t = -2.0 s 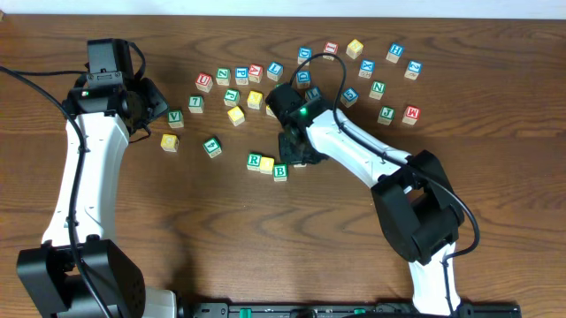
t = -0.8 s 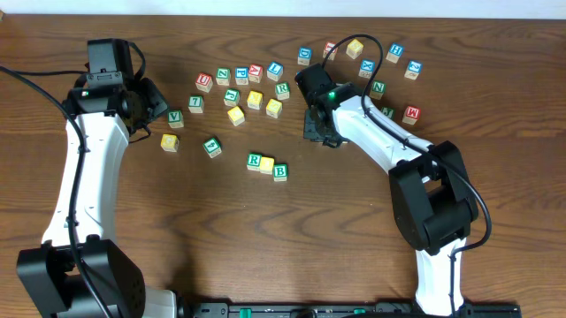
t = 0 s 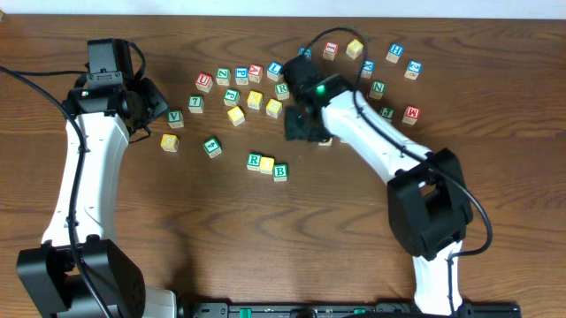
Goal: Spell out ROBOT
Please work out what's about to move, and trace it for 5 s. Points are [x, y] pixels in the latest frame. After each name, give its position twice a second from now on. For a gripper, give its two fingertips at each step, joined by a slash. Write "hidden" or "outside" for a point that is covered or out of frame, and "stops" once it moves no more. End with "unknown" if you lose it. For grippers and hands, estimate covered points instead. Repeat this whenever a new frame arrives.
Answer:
green B block: [280, 172] [280, 172] [280, 172] [280, 172] [280, 172] hidden [293, 145] hidden hidden hidden hidden
robot's right gripper: [288, 135]/[308, 135] [265, 165]/[284, 161] [268, 176]/[286, 171] [275, 173]/[285, 170] [276, 166]/[286, 163] [289, 138]/[301, 137] [282, 128]/[292, 127] [268, 148]/[275, 146] [281, 146]/[288, 144] [289, 141]/[296, 140] [297, 138]/[304, 137]

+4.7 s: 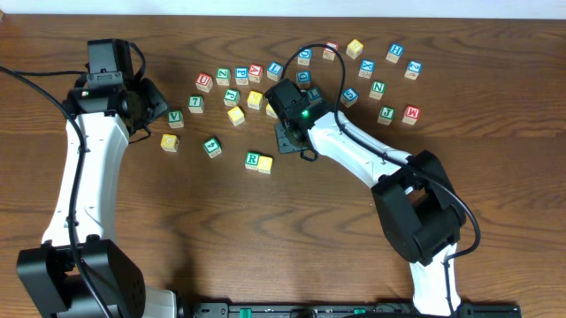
robot's left gripper: [137, 116]/[158, 103] [137, 116]/[158, 103] [129, 115]/[150, 102] [124, 116]/[146, 103] stops
robot's right gripper: [293, 139]/[300, 138] [295, 139]/[304, 138] [260, 146]/[278, 140] [251, 164]/[271, 151] [258, 168]/[269, 158] [264, 163]/[274, 154] [270, 152]/[278, 142] [273, 152]/[277, 140] [271, 149]/[273, 134] [265, 143]/[273, 134] [269, 156]/[269, 156]

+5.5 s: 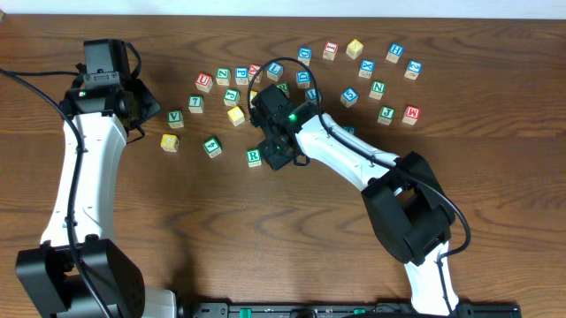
robot's left gripper: [125, 118]/[146, 104] [124, 118]/[146, 104] [125, 118]/[146, 104] [121, 117]/[143, 103] [106, 119]/[127, 104] stops
robot's right gripper: [277, 154]/[277, 154] [284, 150]/[284, 150] [288, 149]/[288, 149] [250, 157]/[252, 154] [238, 171]/[242, 166] [248, 170]/[251, 166] [256, 158]/[259, 155] [257, 155]/[261, 152] [238, 146]/[242, 142] [245, 145]/[249, 142] [248, 133]/[252, 130]

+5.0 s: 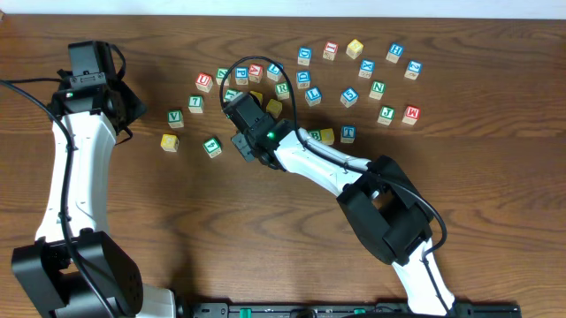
blue T block: [348, 134] [348, 134] [348, 134] [348, 134] [348, 134] [348, 134] [348, 134] [348, 134] [348, 134] [332, 138] [329, 138]
robot's right gripper: [248, 133]/[252, 130] [252, 130]/[257, 127] [260, 130]/[264, 128] [266, 127]/[271, 125] [273, 124]/[279, 122] [325, 111]/[330, 111] [354, 122]/[354, 122] [358, 131]/[359, 131] [353, 129]/[354, 128] [343, 130]/[345, 130] [338, 133]/[341, 132]

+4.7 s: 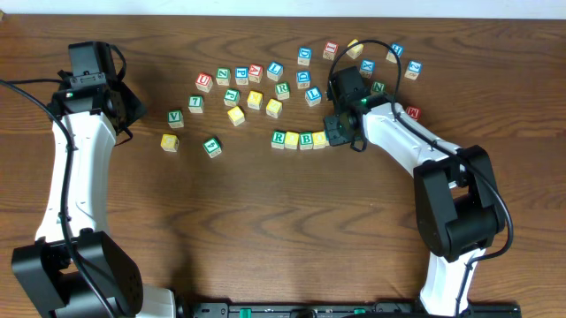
yellow O block: [319, 140] [316, 141] [313, 141] [309, 141] stops
robot's left gripper: [108, 124]/[129, 109] [109, 124]/[129, 109] [109, 124]/[129, 109] [111, 124]/[131, 108] [112, 124]/[133, 108] [138, 103]/[162, 93] [139, 107]/[162, 97] stops
robot's right gripper: [339, 131]/[341, 131] [338, 137]/[340, 136] [335, 143]/[337, 142] [331, 144]/[333, 144] [337, 126]/[340, 126] [311, 104]/[314, 104] [283, 110]/[283, 110] [276, 122]/[276, 122] [276, 124]/[276, 124] stops

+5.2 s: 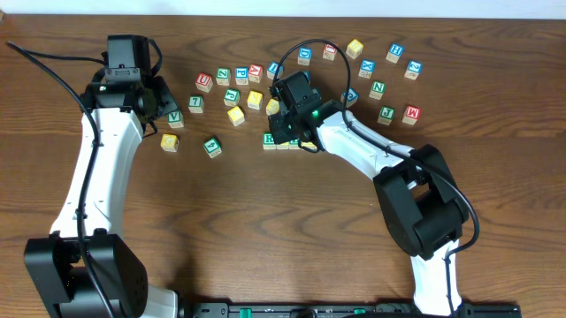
robot's right gripper: [279, 125]/[279, 125] [294, 123]/[294, 123] [293, 125]/[293, 125] [292, 126]/[292, 126] [291, 127]/[291, 127] [292, 122]/[292, 122] [307, 123]/[307, 123] [317, 122]/[317, 122] [318, 127]/[318, 127] [317, 122]/[317, 122] [331, 125]/[331, 125]

